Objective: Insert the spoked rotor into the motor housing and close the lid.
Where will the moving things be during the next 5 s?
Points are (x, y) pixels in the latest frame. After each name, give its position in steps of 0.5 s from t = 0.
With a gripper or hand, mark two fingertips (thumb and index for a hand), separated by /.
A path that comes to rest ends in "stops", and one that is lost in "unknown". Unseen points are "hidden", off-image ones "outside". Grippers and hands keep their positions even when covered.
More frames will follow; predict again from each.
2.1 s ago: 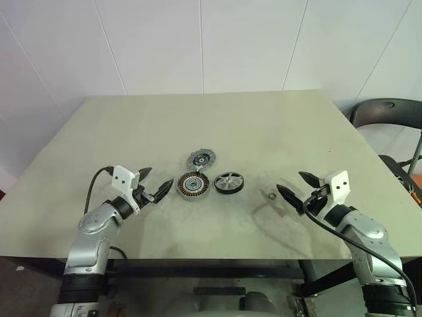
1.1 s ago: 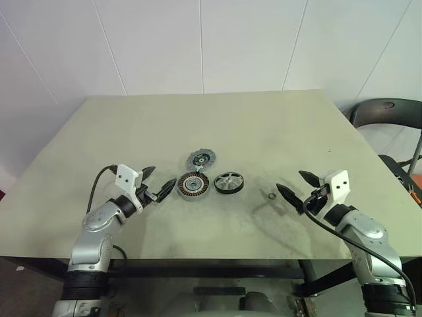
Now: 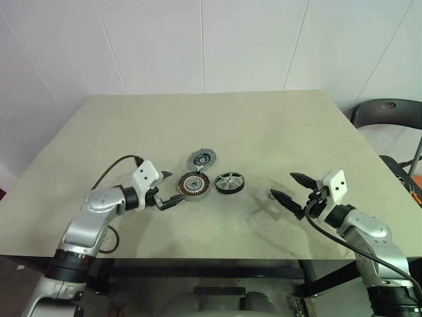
motor housing with copper coils: (193, 186) (193, 186) (193, 186) (193, 186) (194, 191) (197, 204) (204, 205) stops
grey round motor lid: (201, 160) (201, 160) (201, 160) (202, 160) (207, 163) (212, 175) stops
left gripper: (173, 174)/(185, 196) (186, 180)/(191, 209) (192, 183)/(190, 213) (191, 181)/(186, 209) (197, 181)/(188, 204) (201, 192)/(189, 216) (208, 193)/(201, 219) (211, 196)/(204, 222) (194, 187)/(196, 213) (173, 180)/(185, 202) (160, 165)/(174, 186)
right gripper: (270, 189)/(289, 173) (265, 191)/(283, 173) (266, 193)/(284, 175) (266, 193)/(284, 176) (266, 193)/(284, 175) (266, 193)/(284, 175) (265, 194)/(284, 177) (265, 194)/(284, 177) (266, 192)/(285, 175) (266, 188)/(286, 173) (260, 195)/(279, 182)

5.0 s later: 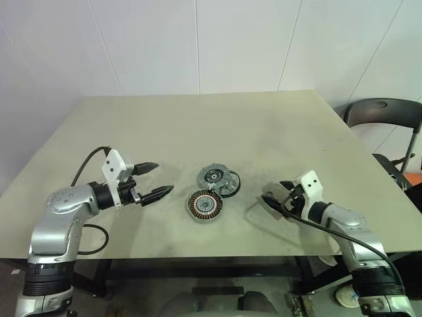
grey round motor lid: (214, 176) (211, 176) (211, 176) (211, 176) (211, 176) (211, 176) (210, 176) (210, 176) (201, 177) stops
small metal ring: (270, 195) (267, 194) (261, 194) (237, 193) (211, 195) (204, 200) (202, 202) (202, 203) (207, 205) stops
left gripper: (160, 165)/(174, 186) (160, 171)/(173, 192) (161, 186)/(172, 209) (160, 198)/(169, 222) (164, 200)/(173, 225) stops
right gripper: (260, 195)/(279, 182) (258, 197)/(273, 186) (258, 195)/(261, 191) (234, 194)/(237, 189) (208, 198)/(210, 192) (201, 202)/(203, 196) (199, 205)/(201, 199) (199, 206)/(201, 200) (196, 208)/(204, 189) (196, 195)/(200, 188) (204, 206)/(205, 202)
human hand: outside outside (421, 176)/(417, 173) (420, 178)/(416, 173) (420, 178)/(416, 174) outside outside outside outside (419, 177)/(413, 172) (408, 178)/(399, 174)

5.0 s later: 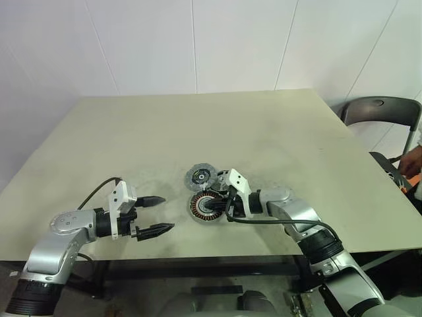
grey round motor lid: (201, 177) (201, 177) (201, 177) (201, 177) (201, 177) (201, 177) (201, 177) (200, 177) (196, 177) stops
right gripper: (204, 206)/(205, 202) (202, 195)/(203, 192) (201, 199)/(203, 195) (200, 181)/(201, 178) (198, 184)/(200, 181) (204, 183)/(205, 180) (231, 170)/(232, 167) (235, 177)/(232, 172) (232, 187)/(225, 172) (225, 186)/(222, 178) (234, 177)/(232, 173)
human hand: (408, 178)/(399, 174) (390, 173)/(378, 168) (386, 171)/(375, 165) (384, 169)/(373, 163) (382, 166)/(372, 162) (381, 164)/(370, 160) (381, 163)/(370, 160) (380, 163)/(370, 159) (372, 159)/(363, 154) (368, 157)/(358, 152) (369, 158)/(359, 153)

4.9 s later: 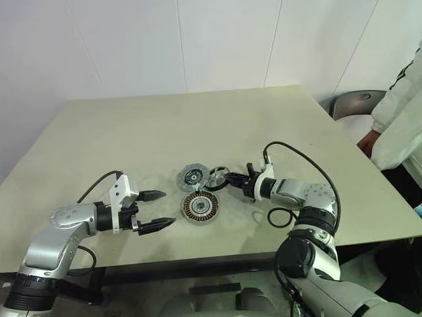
spoked rotor: (216, 179) (239, 175) (229, 182) (214, 191) (199, 199) (196, 201) (198, 203) (199, 204) (200, 205) stops
right gripper: (226, 179)/(224, 175) (249, 176)/(247, 172) (241, 183)/(238, 179) (225, 191)/(223, 187) (210, 199)/(208, 195) (206, 200)/(203, 195) (206, 201)/(201, 194) (207, 200)/(201, 190) (206, 199)/(204, 190) (205, 197)/(207, 190) (203, 194)/(204, 190)

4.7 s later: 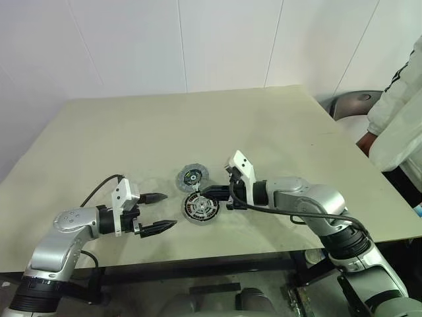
grey round motor lid: (193, 178) (193, 178) (193, 178) (193, 178) (193, 178) (194, 176) (201, 175) (221, 184) (234, 197) (236, 199) (238, 200)
right gripper: (200, 194)/(202, 191) (205, 193)/(206, 190) (211, 192)/(210, 189) (222, 204)/(214, 192) (231, 213)/(212, 191) (227, 211)/(211, 195) (220, 209)/(212, 199) (215, 212)/(208, 195) (203, 221)/(203, 196) (201, 216)/(199, 191) (215, 202)/(216, 178)
human hand: (369, 157)/(359, 152) (369, 157)/(359, 152) (369, 157)/(359, 152) (369, 157)/(359, 152) (368, 157)/(358, 152) (367, 157)/(357, 152) (366, 157)/(356, 152) (366, 157)/(356, 152) (366, 157)/(356, 151) (368, 148)/(360, 150) (327, 145)/(318, 150)

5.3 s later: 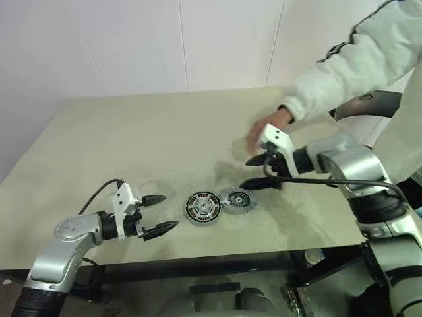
motor housing with copper coils: (203, 208) (204, 208) (215, 199) (213, 199) (213, 199) (213, 199) (211, 198) (210, 196) (208, 200) (206, 202) (204, 204)
grey round motor lid: (239, 200) (241, 199) hidden (212, 171) (212, 171) (212, 171) (216, 170) (224, 169) hidden hidden (235, 192)
spoked rotor: (203, 206) (204, 207) (215, 197) (214, 198) (214, 198) (214, 198) (212, 196) (210, 194) (209, 197) (206, 199) (204, 202)
left gripper: (167, 197)/(179, 222) (164, 196)/(176, 220) (162, 197)/(173, 220) (161, 194)/(172, 217) (162, 192)/(173, 215) (162, 193)/(173, 217) (163, 193)/(175, 216) stops
right gripper: (239, 186)/(245, 164) (258, 194)/(264, 170) (257, 192)/(263, 168) (251, 199)/(255, 174) (239, 221)/(228, 191) (243, 217)/(222, 195) (236, 210)/(223, 193) (226, 206)/(219, 192) (222, 203)/(219, 187) (231, 186)/(230, 175) (240, 169)/(241, 163)
human hand: (262, 149)/(250, 153) (215, 223)/(185, 197) (236, 193)/(198, 212) (280, 131)/(268, 135) (414, 192)/(400, 187) outside outside outside (418, 198)/(409, 196) (414, 185)/(404, 183) (410, 171)/(399, 169)

